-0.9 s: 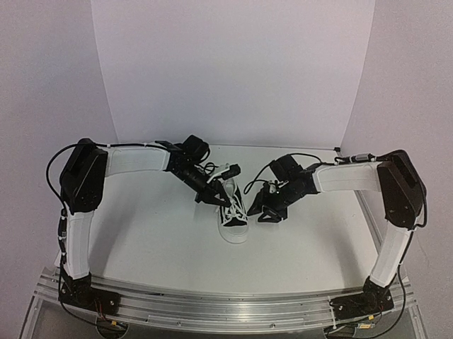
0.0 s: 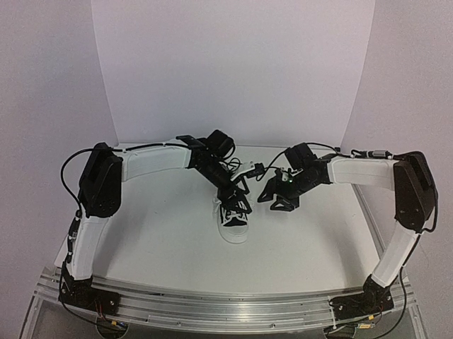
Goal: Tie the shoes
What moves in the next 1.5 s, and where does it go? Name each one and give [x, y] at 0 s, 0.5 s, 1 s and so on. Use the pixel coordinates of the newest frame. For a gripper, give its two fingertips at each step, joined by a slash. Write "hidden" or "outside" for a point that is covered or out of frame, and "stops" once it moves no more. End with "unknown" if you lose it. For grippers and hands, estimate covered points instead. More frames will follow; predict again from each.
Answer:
robot's left gripper: [247, 194]/[250, 212] [217, 178]/[219, 194] [147, 178]/[166, 188] [108, 200]/[131, 203]
robot's right gripper: [259, 200]/[271, 208] [258, 191]/[270, 198] [317, 178]/[333, 182] [333, 203]/[352, 204]

